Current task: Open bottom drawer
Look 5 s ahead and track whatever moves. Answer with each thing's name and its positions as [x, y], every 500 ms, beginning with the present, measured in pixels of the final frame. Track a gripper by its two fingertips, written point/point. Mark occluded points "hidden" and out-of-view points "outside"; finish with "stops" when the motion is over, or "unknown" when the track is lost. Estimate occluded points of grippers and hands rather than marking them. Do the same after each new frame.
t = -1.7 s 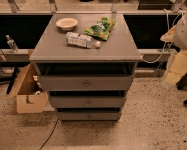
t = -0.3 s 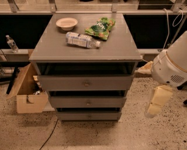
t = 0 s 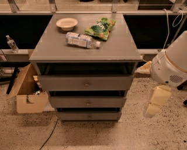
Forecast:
robot gripper: [136, 71]/[147, 116] [129, 81]/[138, 124] [121, 90]/[127, 129] [113, 98]/[115, 134] [104, 107]/[103, 139] [103, 108]/[102, 138] [102, 110]/[102, 138] [102, 112]/[102, 137] [102, 112]/[102, 136] [102, 112]/[102, 135] [101, 113]/[103, 136]

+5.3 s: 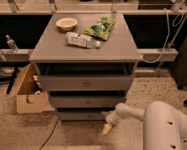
robot gripper: [102, 112]/[104, 134] [103, 110]/[104, 131] [104, 108]/[104, 129] [104, 108]/[104, 128] [104, 109]/[103, 127] [104, 109]/[103, 124] [104, 112]/[103, 118] [104, 112]/[103, 121] [103, 111]/[104, 127] [103, 111]/[104, 131] [103, 114]/[104, 133]

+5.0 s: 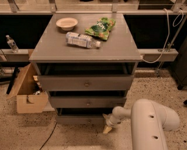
gray bottom drawer: [89, 117] [89, 118] [89, 120] [89, 121] [89, 121] [89, 121] [89, 121] [89, 121] [89, 121] [89, 123] [89, 126]
robot gripper: [103, 114]/[104, 133] [103, 117]/[104, 130] [103, 120]/[103, 126] [103, 125]/[104, 129] [103, 125]/[104, 129] [103, 120]/[105, 134] [103, 116]/[107, 139] [103, 119]/[106, 141] [103, 122]/[106, 142] [104, 126]/[105, 138] [104, 132]/[105, 140]

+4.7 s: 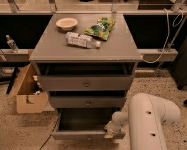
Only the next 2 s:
robot gripper: [104, 128]/[105, 137] [105, 133]/[106, 141] [105, 135]/[106, 143] [105, 132]/[107, 144] [108, 125]/[112, 149]

